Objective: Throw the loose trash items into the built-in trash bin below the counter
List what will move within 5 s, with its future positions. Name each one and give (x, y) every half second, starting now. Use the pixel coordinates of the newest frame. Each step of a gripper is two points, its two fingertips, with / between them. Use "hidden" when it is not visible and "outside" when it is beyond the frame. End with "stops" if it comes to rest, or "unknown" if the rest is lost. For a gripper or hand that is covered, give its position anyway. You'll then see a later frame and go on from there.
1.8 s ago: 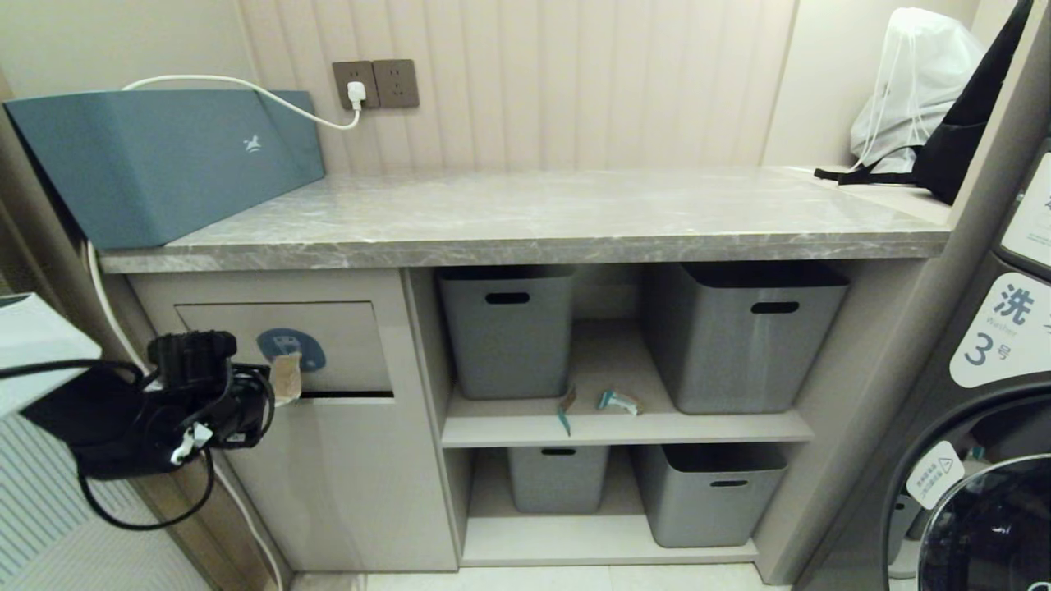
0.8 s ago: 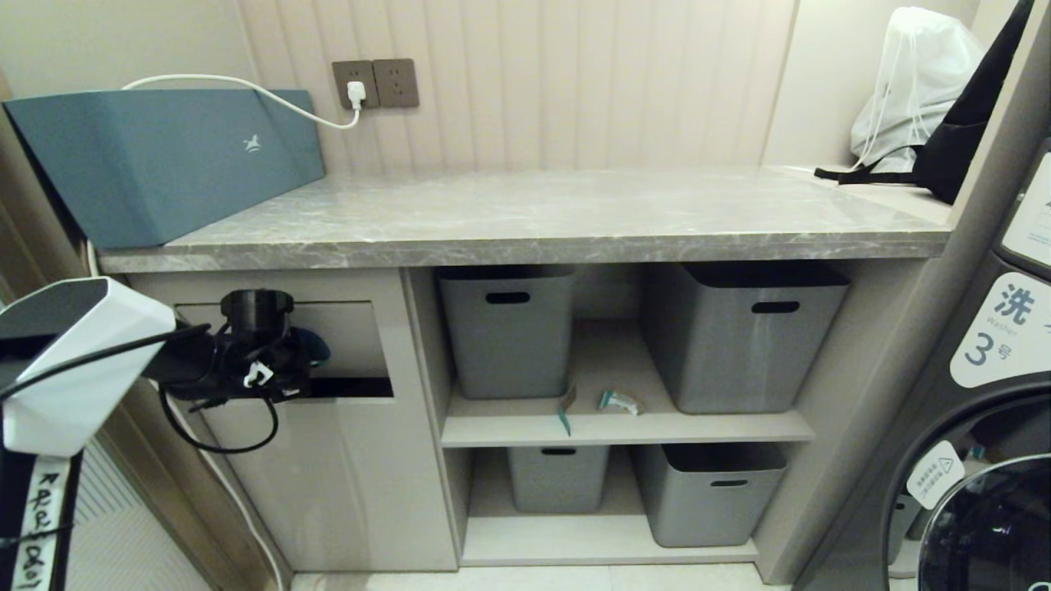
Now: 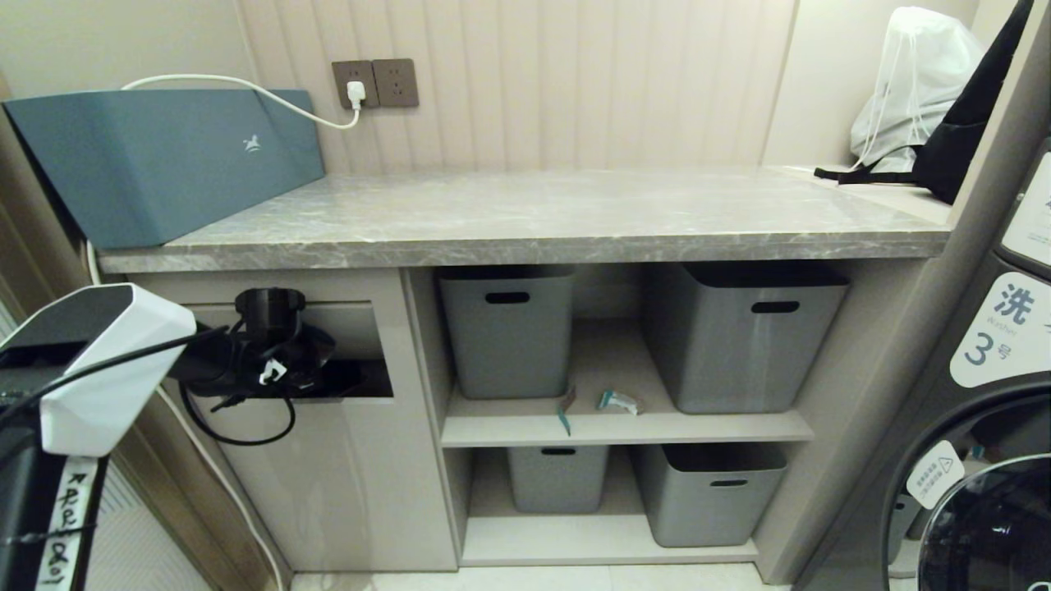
robot's left gripper: (313, 366)/(307, 343) (323, 373)/(308, 333) (314, 388)/(307, 338) (324, 383)/(323, 330) (341, 376)/(326, 323) (333, 393)/(328, 338) (306, 399)/(312, 344) (324, 378)/(314, 323) (327, 367)/(297, 318) (319, 381)/(292, 330) (289, 398)/(271, 364)

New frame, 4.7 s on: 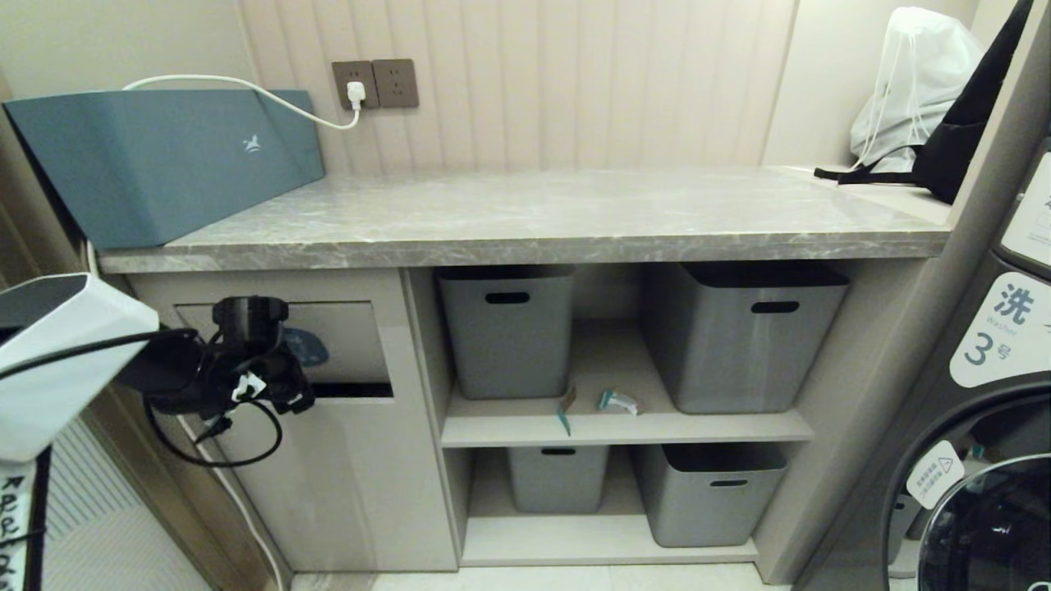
teal and white wrapper: (619, 402) (619, 402) (619, 402) (619, 402) (619, 402) (619, 402) (619, 402) (619, 402) (620, 388) stops
trash bin flap: (287, 343) (286, 348) (288, 349) (288, 351) (287, 351) (287, 351) (287, 351) (287, 351) (278, 330) (275, 323) (274, 322)
large grey storage basket: (741, 335) (741, 335) (741, 335) (741, 335) (741, 335) (741, 335) (741, 335) (741, 335) (745, 314) (747, 306) (747, 305)
robot's left gripper: (309, 395)/(283, 345) (261, 388)/(259, 384) (193, 402)/(192, 399) (159, 477)/(161, 474) (238, 566)/(240, 568) (367, 486)/(369, 487) (509, 452)/(514, 454) (549, 405)/(592, 405) (541, 407)/(594, 405) (543, 391)/(599, 388) (542, 381)/(597, 382)

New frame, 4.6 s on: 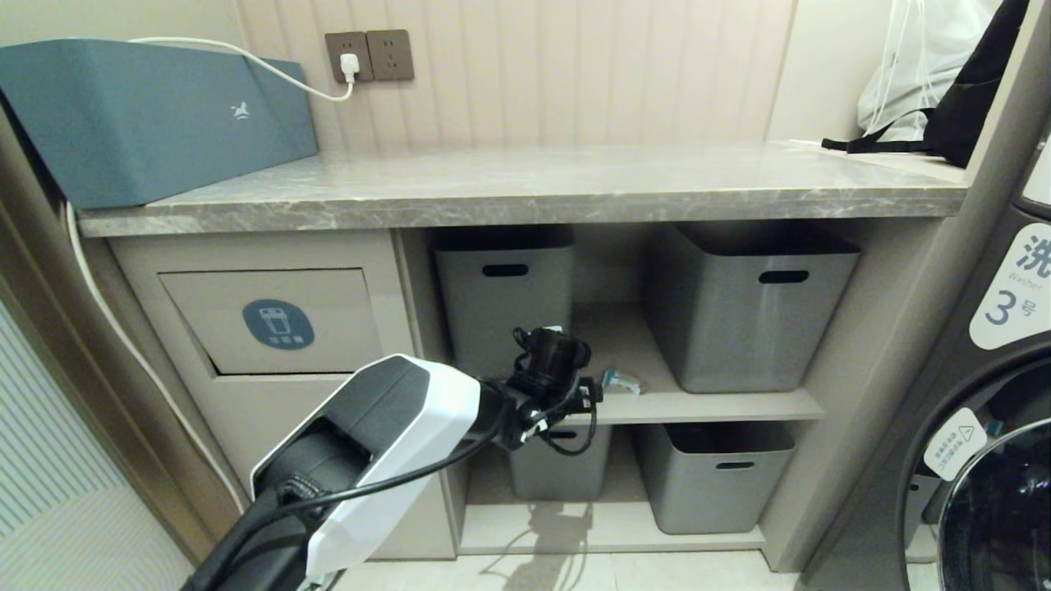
brown and teal cardboard strip: hidden hidden hidden (567, 389) (567, 389) (567, 389) (567, 404) (568, 423) (568, 427) hidden hidden
teal and white wrapper: (621, 381) (621, 381) (621, 381) (621, 381) (621, 381) (621, 381) (625, 395) (630, 413) stops
trash bin flap: (274, 322) (274, 322) (274, 322) (274, 322) (274, 322) (274, 322) (258, 336) (237, 353) stops
large grey storage basket: (747, 305) (747, 305) (747, 305) (747, 305) (747, 305) (747, 305) (757, 317) (769, 332) stops
robot's left gripper: (543, 388)/(599, 385) (542, 382)/(597, 383) (525, 394)/(585, 403) (449, 417)/(523, 428) (282, 435)/(369, 458) outside outside outside (284, 564)/outside (484, 465)/(573, 479) (524, 429)/(597, 433)

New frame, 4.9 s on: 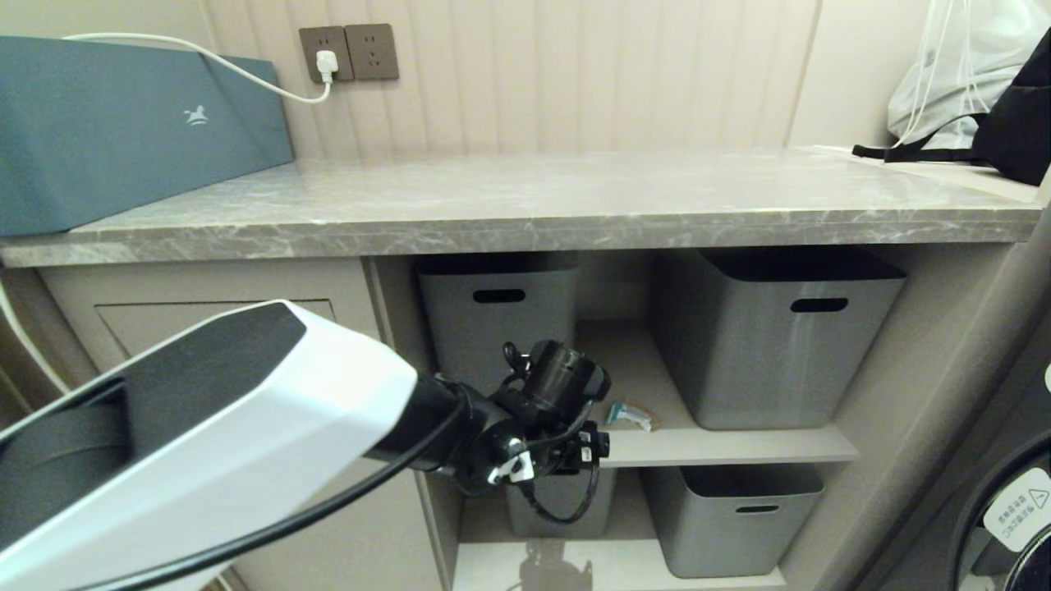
brown and teal cardboard strip: hidden hidden hidden hidden hidden hidden hidden (534, 440) (411, 494) (286, 471) (209, 409)
robot's left gripper: (524, 433)/(599, 438) (518, 428)/(583, 431) (520, 436)/(581, 440) (521, 440)/(581, 443) (521, 442)/(580, 447) (538, 444)/(561, 447) (548, 437)/(550, 437) (514, 467)/(517, 467) (375, 549)/(378, 549) (268, 532)/(271, 530) (215, 463)/(217, 461)

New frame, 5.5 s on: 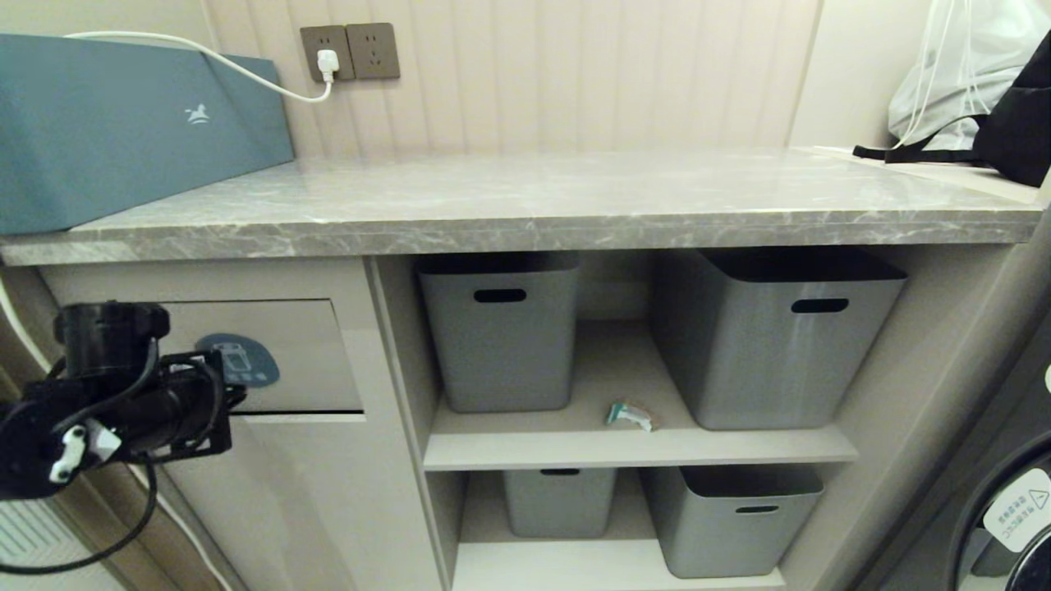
trash bin flap: (233, 356) (237, 348) (238, 343) (239, 337) (239, 335) (235, 352) stops
robot's left gripper: (237, 394)/(236, 391) (262, 370)/(262, 368) (276, 374)/(276, 372) (283, 372)/(277, 346) (278, 395)/(268, 345) (243, 414)/(229, 345) (201, 416)/(202, 408) (170, 517)/(173, 515) (169, 586)/(173, 586) outside outside
robot's right gripper: outside outside outside outside outside outside outside outside (906, 474)/(908, 472) (767, 437)/(769, 435) (681, 429)/(708, 413)

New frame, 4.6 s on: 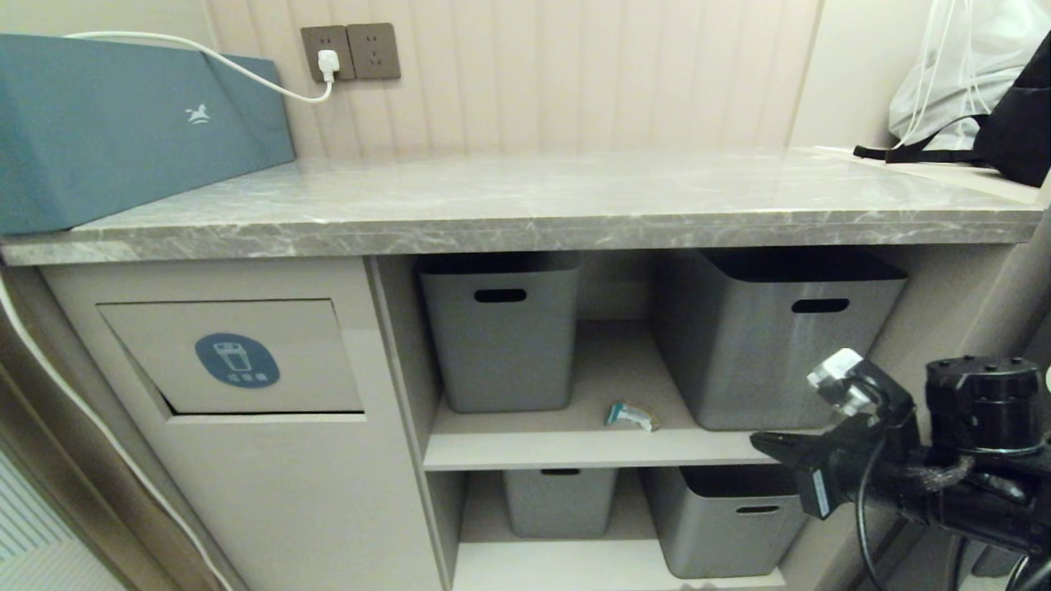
robot's right gripper: (748, 440)/(749, 438) (669, 427)/(699, 409) (641, 420)/(682, 402) (640, 412)/(684, 396) (633, 409)/(677, 393) (634, 418)/(680, 402) (648, 413)/(664, 407) (657, 421)/(659, 420) (651, 423)/(652, 422) (671, 402)/(673, 401) (842, 414)/(845, 414)

